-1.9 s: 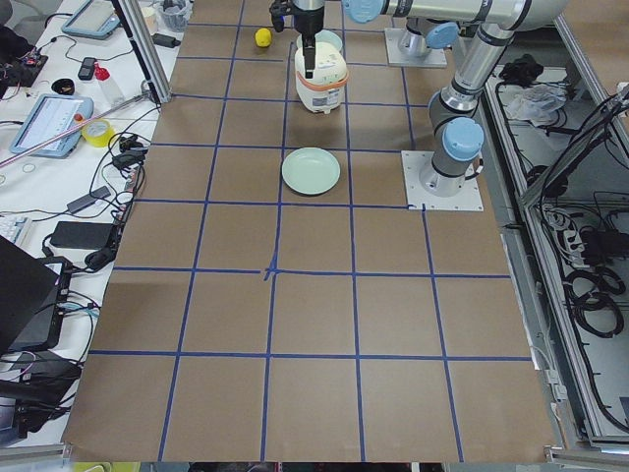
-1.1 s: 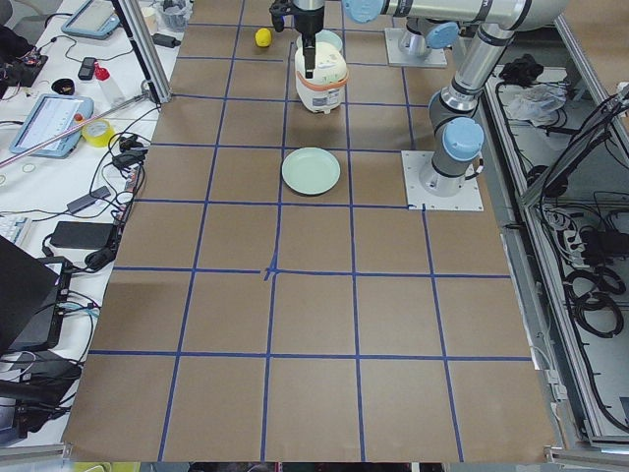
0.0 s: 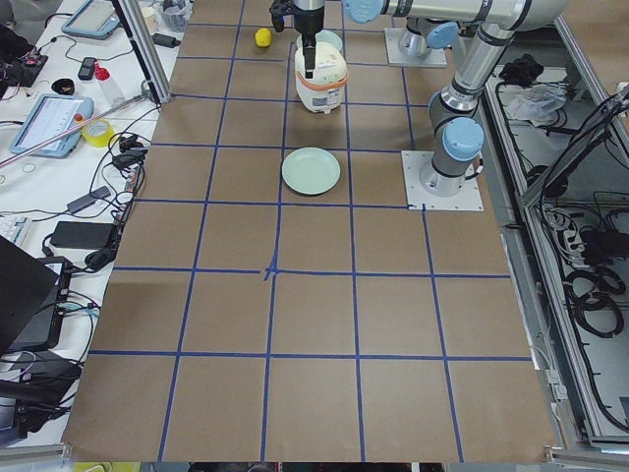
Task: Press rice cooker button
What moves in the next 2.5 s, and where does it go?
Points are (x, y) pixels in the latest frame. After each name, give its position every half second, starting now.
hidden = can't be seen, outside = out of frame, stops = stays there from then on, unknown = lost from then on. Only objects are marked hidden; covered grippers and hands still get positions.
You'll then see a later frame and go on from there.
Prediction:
white rice cooker lid: (321, 62) (322, 59) (322, 55) (325, 53) (329, 51) (333, 49)

